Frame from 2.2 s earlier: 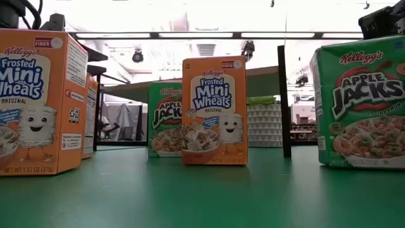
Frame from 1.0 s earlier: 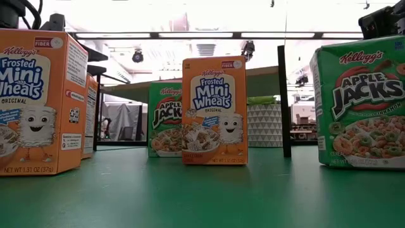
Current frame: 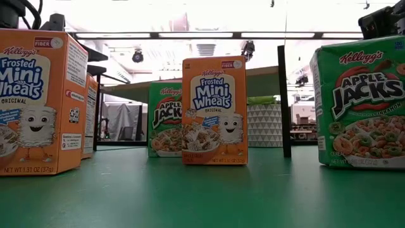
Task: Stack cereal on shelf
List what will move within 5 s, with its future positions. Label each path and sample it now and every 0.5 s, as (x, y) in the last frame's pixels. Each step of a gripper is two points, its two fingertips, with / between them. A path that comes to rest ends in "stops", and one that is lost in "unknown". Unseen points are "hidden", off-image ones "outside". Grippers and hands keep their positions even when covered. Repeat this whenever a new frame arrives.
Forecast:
left gripper: (108, 58)/(106, 70) (98, 22)/(102, 38) (94, 3)/(103, 22) (95, 4)/(104, 20) (94, 1)/(103, 15) (96, 0)/(104, 14) (100, 0)/(106, 17) (100, 0)/(106, 17) (99, 0)/(105, 15) stops
right gripper: (330, 62)/(330, 68) (321, 39)/(321, 45) (325, 9)/(322, 15) outside outside outside outside (318, 40)/(320, 48) (319, 40)/(318, 45) (321, 40)/(317, 42) (336, 36)/(326, 45)

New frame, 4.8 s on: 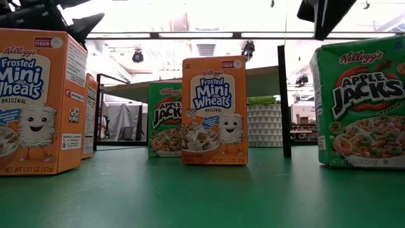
green Apple Jacks cereal box: (363, 103) (363, 103) (365, 103) (362, 103) (360, 104) (361, 102) (362, 102) (361, 102) (360, 102) (359, 102) (362, 86)
right gripper: (322, 40)/(316, 40) (352, 31)/(337, 52) (365, 43)/(348, 61) (367, 43)/(348, 63) (368, 49)/(349, 64) (361, 41)/(345, 59) (355, 39)/(341, 56) (356, 43)/(341, 58) (360, 51)/(345, 62) (364, 58)/(349, 66) (363, 37)/(350, 46)

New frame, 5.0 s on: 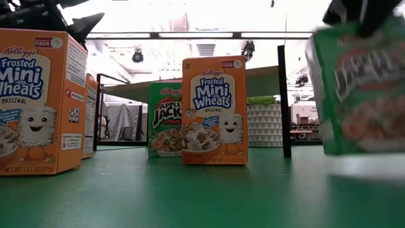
green Apple Jacks cereal box: (362, 86) (302, 5) (223, 18) (214, 47) (191, 56) (180, 67) stops
right gripper: (363, 37)/(350, 46) outside outside (212, 26)/(218, 31) (187, 36)/(193, 40) (175, 48)/(182, 50) (172, 40)/(180, 43) (171, 19)/(177, 24) (172, 14)/(177, 19) (175, 33)/(180, 37) (177, 53)/(183, 54)

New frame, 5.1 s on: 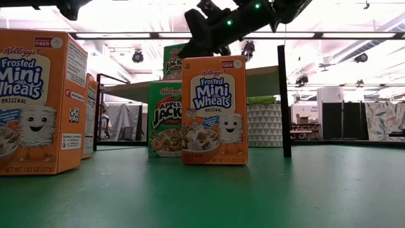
green Apple Jacks cereal box: (179, 67) (180, 67) (177, 67) (174, 66) (171, 66) (169, 65) (169, 68) (170, 71) (171, 72) stops
right gripper: (178, 56)/(184, 58) (181, 57)/(187, 59) (186, 62)/(192, 64) (191, 69)/(198, 71) (192, 71)/(198, 73) (176, 68)/(184, 70) (155, 75)/(163, 76) (156, 88)/(163, 89) (161, 85)/(169, 87) (167, 78)/(174, 79) (170, 71)/(177, 72)

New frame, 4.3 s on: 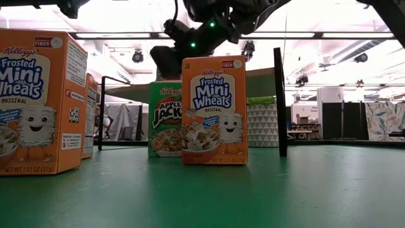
right gripper: (166, 80)/(173, 82) (169, 73)/(176, 75) (172, 66)/(179, 68) (174, 63)/(181, 64) (174, 66)/(181, 67) (169, 63)/(176, 64) (162, 64)/(169, 66) (166, 81)/(173, 83) (170, 90)/(177, 91) (170, 84)/(176, 85) (165, 55)/(171, 56)

